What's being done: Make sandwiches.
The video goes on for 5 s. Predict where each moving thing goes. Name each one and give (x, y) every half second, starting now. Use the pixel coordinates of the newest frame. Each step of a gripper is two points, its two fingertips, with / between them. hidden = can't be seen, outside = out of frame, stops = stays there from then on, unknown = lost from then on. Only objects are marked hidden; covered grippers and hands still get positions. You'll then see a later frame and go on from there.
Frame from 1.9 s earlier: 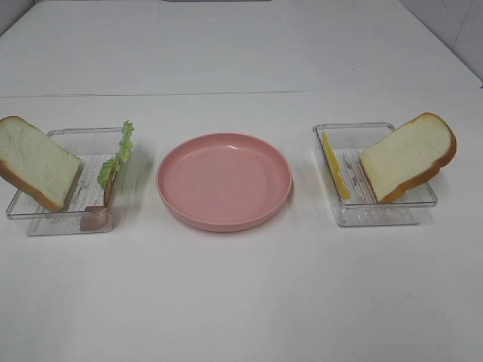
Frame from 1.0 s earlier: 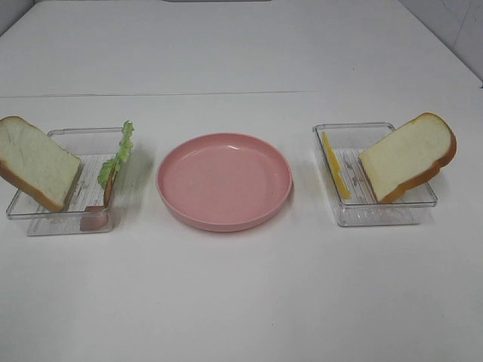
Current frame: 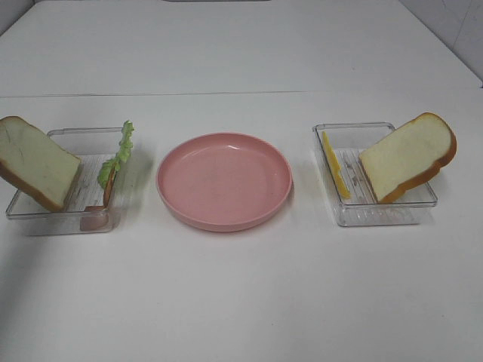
white bread slice: (35, 164) (35, 164) (35, 164) (36, 163) (34, 159) (23, 90) (105, 54) (202, 106) (231, 136) (236, 147) (239, 155)
left gripper: outside (0, 145)/(42, 143) (1, 154)/(47, 152) (13, 161)/(41, 159) (23, 156)/(33, 155) (7, 87)/(17, 85) (94, 48)/(104, 45) (193, 105)/(202, 102) (221, 135)/(231, 132) (226, 145)/(236, 142) (229, 153)/(239, 150)

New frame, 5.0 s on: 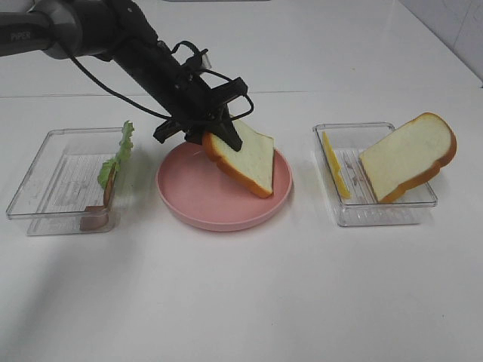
white bread slice: (239, 155) (236, 162) (232, 170) (225, 177) stops
green lettuce leaf: (116, 157) (116, 157) (116, 157) (116, 157) (116, 157) (116, 157) (116, 157) (115, 157) (113, 158) (115, 126) (160, 95)
left gripper: (229, 153)/(239, 150) (210, 163)/(243, 155) (190, 162)/(236, 151) (159, 127)/(210, 119) (105, 95)/(161, 92) (89, 111)/(144, 111) (97, 138)/(147, 139) (104, 146)/(136, 148) (113, 147)/(124, 147) (112, 116)/(117, 116) (151, 85)/(156, 84)

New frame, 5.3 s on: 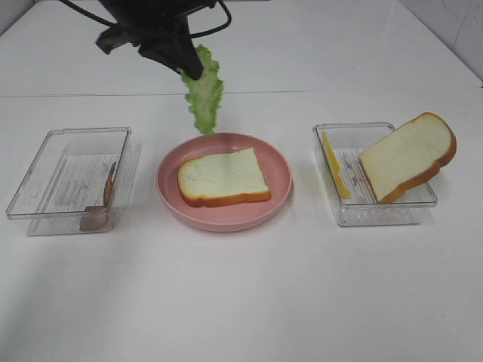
green lettuce leaf: (202, 89) (247, 124) (259, 152) (245, 162) (236, 165) (232, 168) (230, 169) stops
left gripper: (194, 79)/(198, 77) (241, 115)/(245, 112) (252, 143)/(256, 140) (231, 153)/(235, 151) (217, 155)/(226, 155) (205, 153)/(224, 157) (152, 146)/(192, 154) (98, 139)/(160, 151) (67, 148)/(138, 163) (78, 167)/(139, 181) (89, 187)/(140, 198)

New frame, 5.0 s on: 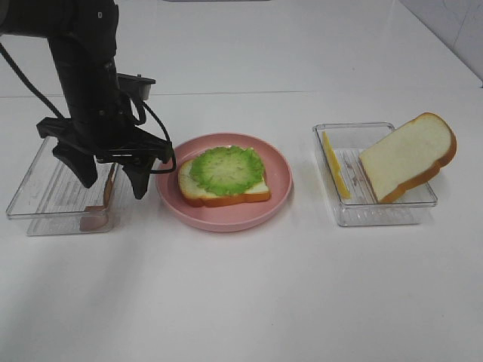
brown bacon strip: (103, 201) (103, 201) (103, 201) (141, 132) (217, 92) (270, 121) (272, 142) (255, 157) (239, 153) (231, 155) (230, 159)
left gripper: (89, 187)/(140, 198) (107, 191)/(123, 194) (112, 192)/(118, 193) (128, 117)/(134, 117) (210, 79)/(215, 77) (264, 107)/(268, 104) (267, 125)/(272, 122) (241, 141)/(247, 140) (216, 143)/(220, 142) (201, 149)/(205, 148) (199, 159)/(204, 159)

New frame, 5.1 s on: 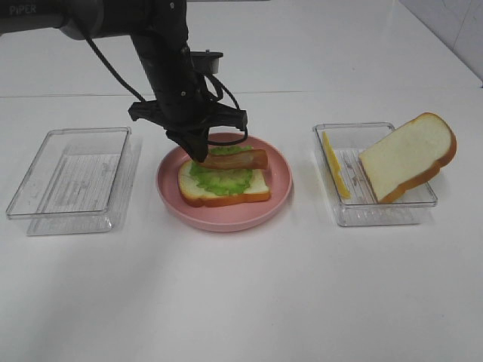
brown bacon strip: (229, 159) (226, 167) (222, 175) stops
left gripper: (198, 161)/(204, 160) (182, 160)/(217, 164) (166, 160)/(230, 167) (104, 112)/(147, 118) (41, 64)/(64, 70) (0, 32)/(9, 37) outside outside outside outside outside

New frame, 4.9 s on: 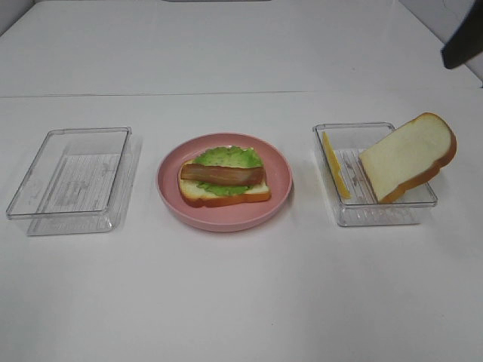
yellow cheese slice: (335, 165) (335, 165) (335, 165) (335, 165) (335, 165) (336, 165) (324, 142) (300, 100) (263, 105) (218, 133) (204, 156)
right gripper: (446, 66)/(481, 81) (330, 94)/(381, 106) (299, 143)/(346, 149) (305, 160)/(347, 163) (318, 165)/(345, 166) (330, 165)/(342, 164) (320, 141)/(328, 140) (300, 96)/(305, 98) (262, 100)/(266, 102) (217, 127)/(220, 130) (202, 149)/(205, 153)

